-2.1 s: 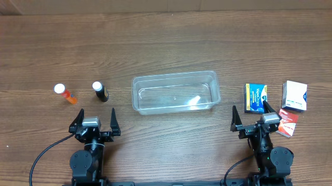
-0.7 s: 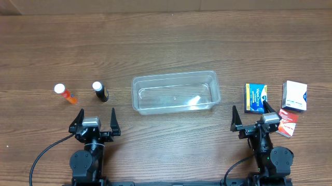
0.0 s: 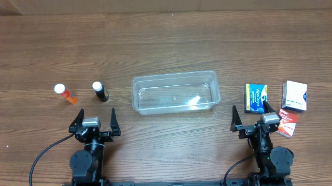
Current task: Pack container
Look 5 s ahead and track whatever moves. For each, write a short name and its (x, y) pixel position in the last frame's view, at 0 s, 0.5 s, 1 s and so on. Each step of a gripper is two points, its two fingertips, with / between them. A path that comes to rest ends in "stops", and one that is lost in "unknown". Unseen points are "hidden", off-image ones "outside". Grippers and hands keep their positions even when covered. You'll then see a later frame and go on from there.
dark bottle with white cap: (101, 92) (101, 92) (101, 92) hidden hidden hidden (101, 93) (103, 94) (125, 69) (143, 84) (145, 90)
robot's left gripper: (84, 110)/(112, 110) (86, 111)/(114, 109) (79, 102)/(109, 100) (83, 98)/(112, 93) (81, 92)/(108, 86) (87, 92)/(108, 86) (95, 88)/(102, 86) (96, 90)/(102, 88) (122, 64)/(129, 63) (142, 79)/(149, 78) (142, 84)/(148, 83)
robot's right gripper: (234, 107)/(263, 102) (234, 107)/(260, 103) (238, 93)/(265, 94) (235, 85)/(261, 88) stops

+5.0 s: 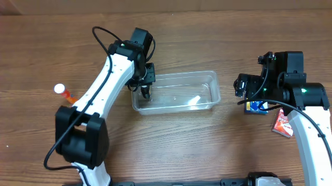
orange tube with white cap: (65, 94) (65, 94) (65, 94) (65, 94) (65, 94) (65, 94) (65, 94) (65, 94) (65, 94) (68, 87) hidden
robot's left gripper: (142, 83)/(148, 82) (140, 84)/(148, 83) (135, 85)/(152, 82) (102, 60)/(132, 54) (43, 78)/(68, 58) (25, 100)/(50, 75) (51, 105)/(73, 88) (61, 102)/(72, 93) (64, 98)/(69, 94) (74, 81)/(79, 78) (125, 85)/(132, 84)

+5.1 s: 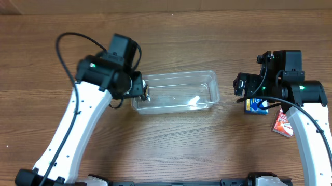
robot's left gripper: (129, 90)/(135, 89) (133, 96)/(139, 95) (135, 101)/(141, 100) (133, 103)/(146, 101) (132, 101)/(147, 99) (122, 81)/(150, 77) (85, 66)/(115, 55) (63, 70)/(91, 54) stops
robot's right gripper: (234, 84)/(260, 87) (234, 84)/(260, 87) (234, 84)/(260, 87) (234, 84)/(260, 87) (234, 84)/(260, 87) (234, 84)/(260, 87) (260, 61)/(288, 70) (252, 78)/(278, 84) (246, 87)/(270, 91) (243, 94)/(266, 98) (242, 95)/(265, 99)

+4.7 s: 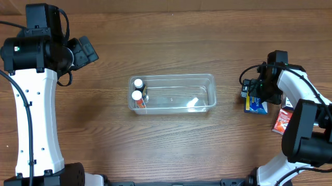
blue and yellow VapoDrops box: (256, 98) (256, 98) (255, 98) (254, 100) (250, 84) (220, 81) (206, 84) (204, 87) (202, 92) (198, 95) (198, 96)
robot's right gripper: (242, 95)/(265, 100) (242, 95)/(265, 99) (243, 97)/(264, 101) (244, 98)/(261, 102) (241, 76)/(260, 78) (202, 73)/(221, 72) (195, 83)/(214, 83) (192, 86)/(210, 86) (192, 90)/(210, 90) (189, 89)/(212, 90) (193, 75)/(219, 75)

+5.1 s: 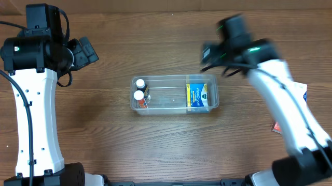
white and blue bandage box: (295, 96) (295, 96) (295, 96) (295, 96) (293, 95) (287, 96) (286, 97) (286, 97) (286, 97) (286, 94) (287, 91)
robot's right gripper: (204, 56)/(232, 59) (307, 51)/outside (294, 75)/(318, 86) (292, 81)/(315, 93) (286, 85)/(307, 96) (282, 88)/(303, 100) (284, 88)/(305, 99) (286, 85)/(304, 94) (285, 88)/(297, 94) (286, 91)/(292, 95) (289, 85)/(293, 88)

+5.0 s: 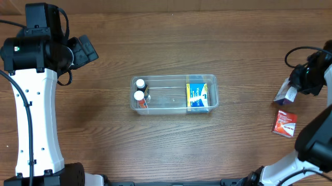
white and blue bandage box: (287, 91) (251, 81) (218, 79) (186, 84) (167, 88) (161, 94) (157, 97) stops
robot's right gripper: (289, 85)/(293, 88) (266, 67)/(271, 69) (198, 79)/(202, 77) (171, 78)/(174, 77) (168, 83)/(170, 83) (163, 85)/(178, 83) (169, 85)/(173, 84) (159, 95)/(162, 94) (157, 99)/(160, 98) (156, 101)/(160, 100) (161, 99)/(163, 99)

